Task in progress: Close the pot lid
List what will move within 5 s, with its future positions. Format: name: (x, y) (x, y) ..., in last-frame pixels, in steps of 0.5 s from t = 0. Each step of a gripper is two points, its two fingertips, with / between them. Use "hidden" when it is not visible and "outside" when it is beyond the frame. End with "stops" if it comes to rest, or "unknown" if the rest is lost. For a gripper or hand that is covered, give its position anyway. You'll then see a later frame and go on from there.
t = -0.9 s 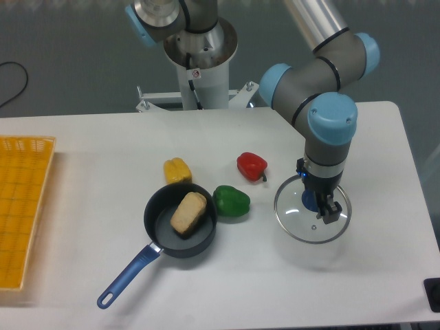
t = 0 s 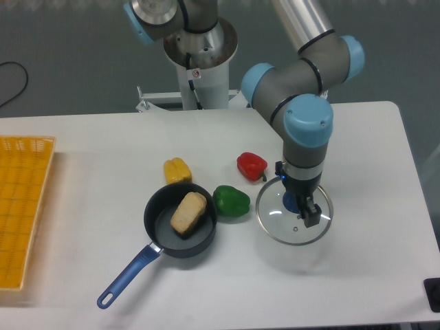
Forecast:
glass pot lid with blue knob: (294, 210) (266, 212) (239, 214) (212, 216) (192, 215) (181, 212) stops
gripper: (305, 216)/(293, 196) (277, 218)/(266, 198) (245, 219)/(234, 199) (219, 223)/(208, 203) (197, 221)/(187, 202) (188, 217)/(178, 199) (187, 219)/(177, 201) stops

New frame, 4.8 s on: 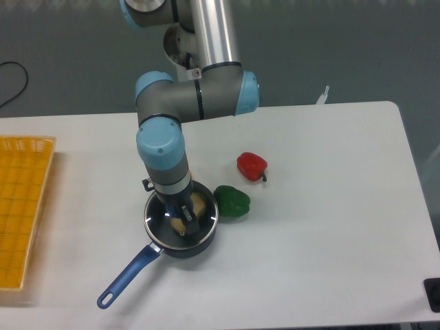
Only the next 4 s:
gripper: (188, 221)/(178, 203) (188, 221)/(177, 202) (189, 223)/(176, 200) (191, 225)/(174, 195) (191, 226)/(175, 196) (191, 222)/(175, 192) (194, 208)/(178, 179) (258, 204)/(240, 173) (313, 194)/(296, 163)

